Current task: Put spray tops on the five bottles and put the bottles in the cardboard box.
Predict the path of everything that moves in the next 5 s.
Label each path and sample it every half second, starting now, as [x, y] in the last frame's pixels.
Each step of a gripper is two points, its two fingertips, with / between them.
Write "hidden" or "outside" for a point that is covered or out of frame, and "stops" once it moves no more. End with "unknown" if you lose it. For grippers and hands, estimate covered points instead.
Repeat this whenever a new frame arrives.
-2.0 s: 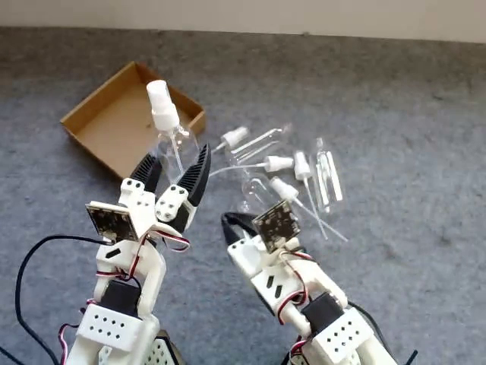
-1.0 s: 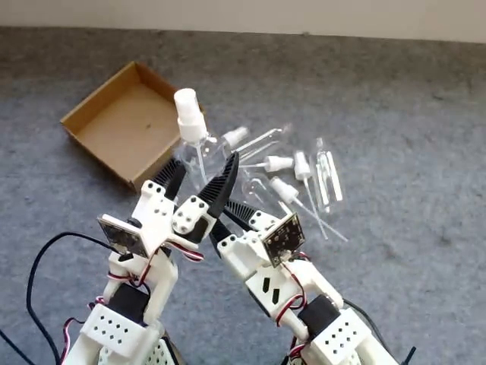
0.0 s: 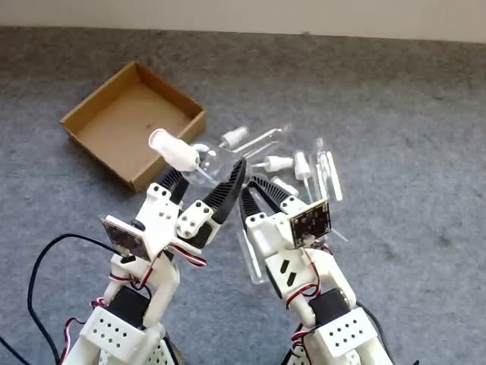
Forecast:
clear bottle with white spray top: [200, 162] [193, 154] [181, 146] [202, 155] [198, 164] [157, 149] [111, 114] [121, 76] [119, 63] [118, 60] [123, 64]
left gripper: [191, 163]/[245, 158] [183, 156]/[235, 153] [170, 149]/[224, 144] [189, 160]/[241, 159] [187, 165]/[239, 161] [148, 148]/[201, 142] [98, 119]/[155, 109] [104, 88]/[153, 86] [103, 73]/[145, 70] [104, 68]/[141, 64] [108, 72]/[144, 68]
right gripper: [243, 179]/[248, 176] [238, 177]/[243, 174] [212, 197]/[217, 194] [206, 208]/[211, 204] [219, 196]/[224, 193] [226, 191]/[230, 188] stops

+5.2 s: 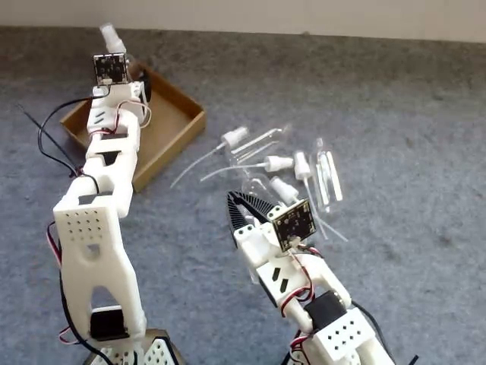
left gripper: [110, 73]/[145, 70] [109, 73]/[145, 70] [110, 76]/[159, 82] [109, 76]/[159, 82] [100, 73]/[156, 80] [116, 114]/[176, 123] [137, 167]/[200, 178] [186, 217]/[242, 230] [204, 225]/[255, 235] [221, 233]/[267, 240] [232, 237]/[272, 243]
right gripper: [227, 194]/[232, 191] [227, 194]/[232, 191] [227, 194]/[232, 191] [227, 194]/[232, 191] [228, 193]/[233, 190] [248, 185]/[253, 182] [273, 174]/[278, 172] [279, 173]/[284, 170] [281, 172]/[285, 170] stops

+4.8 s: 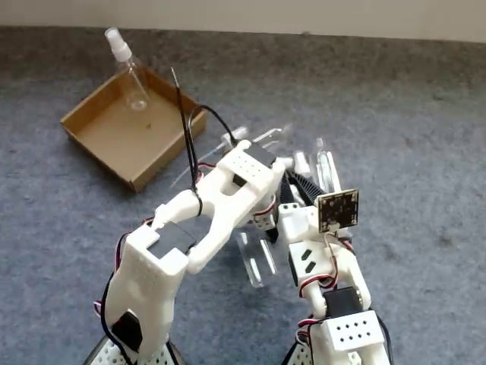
clear plastic bottle: [254, 249] [249, 250] [239, 248] [214, 226] [187, 210] [171, 220] [170, 205] [174, 205] [178, 208] [181, 204] [183, 200]
left gripper: [232, 237]/[274, 243] [232, 237]/[268, 242] [222, 238]/[256, 245] [197, 213]/[237, 222] [170, 192]/[217, 205] [155, 197]/[204, 211] [153, 179]/[201, 190] [159, 181]/[205, 195] [161, 187]/[203, 201] [162, 188]/[196, 203] [161, 186]/[193, 202]

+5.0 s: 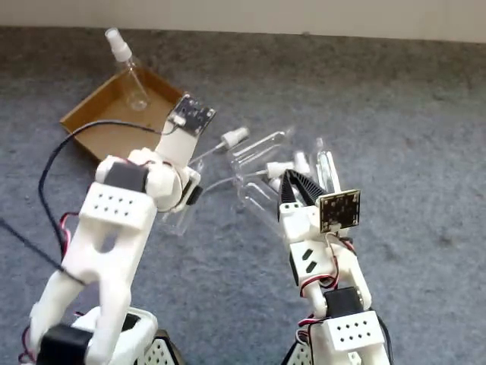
clear plastic bottle: [183, 200] [183, 200] [184, 201] [186, 203] [188, 204] [185, 203] [179, 197] [180, 210] [181, 222] [181, 213] [188, 198]
left gripper: [161, 186]/[193, 202] [168, 182]/[203, 196] [170, 189]/[206, 202] [171, 193]/[209, 207] [172, 194]/[211, 211] [172, 194]/[205, 208] [165, 187]/[201, 202] [162, 197]/[202, 216] [162, 205]/[206, 227] [165, 186]/[213, 202] [164, 182]/[215, 195]

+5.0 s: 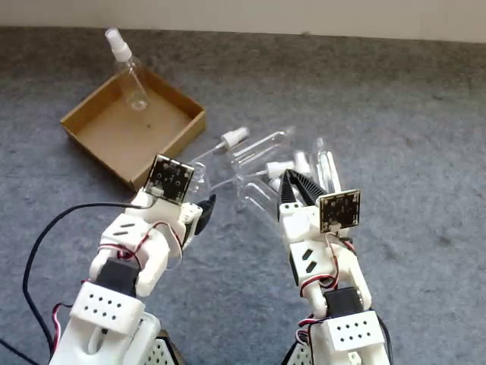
clear plastic bottle: [188, 198] [188, 196] [188, 195] [188, 196] [190, 197] [192, 195] [192, 189] [192, 189] [195, 191] [210, 199] [225, 207]
white spray top with tube: [307, 181] [307, 181] [307, 181] [307, 181] [307, 181] [307, 181] [307, 181] hidden hidden hidden [341, 103]
white spray top with tube: [266, 173] [266, 173] [266, 173] [266, 173] [266, 173] [266, 173] [267, 169] [268, 159] [259, 173] stops
left gripper: [164, 182]/[215, 195] [165, 182]/[215, 192] [166, 181]/[215, 190] [167, 182]/[215, 189] [168, 185]/[214, 188] [169, 185]/[214, 185] [168, 179]/[215, 179] [168, 179]/[215, 179] [171, 180]/[218, 181] [190, 187]/[235, 195] [208, 193]/[252, 208]
right gripper: [285, 171]/[289, 169] [286, 188]/[290, 185] [299, 188]/[304, 186] [318, 174]/[324, 172] [311, 167]/[322, 166] [300, 157]/[319, 157] [293, 164]/[317, 163] [294, 172]/[314, 171] [298, 165]/[313, 163] [317, 123]/[336, 121] [335, 81]/[360, 78]

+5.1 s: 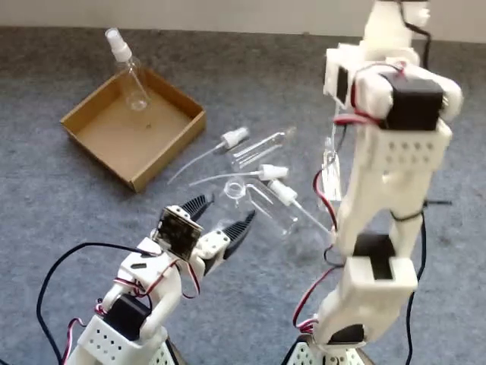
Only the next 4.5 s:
clear plastic bottle: [228, 208] [234, 213] [243, 221] [259, 235] [263, 239] [260, 236] stops
white spray top with tube: [341, 103] [355, 100] [357, 108] [342, 131] [326, 153] [310, 175] [303, 183] [300, 181] [293, 190] [281, 214]
left gripper: [212, 195]/[255, 211] [219, 197]/[261, 215] [229, 203]/[271, 226] [246, 215]/[286, 245] [251, 219]/[290, 250] [247, 216]/[287, 245] stops
right gripper: [339, 72]/[364, 70] [340, 77]/[377, 76] [338, 89]/[379, 90] [330, 112]/[366, 116] [316, 136]/[349, 139] [298, 161]/[332, 159] [291, 170]/[326, 165] [287, 168]/[322, 164] [279, 178]/[312, 174] [266, 209]/[298, 200]

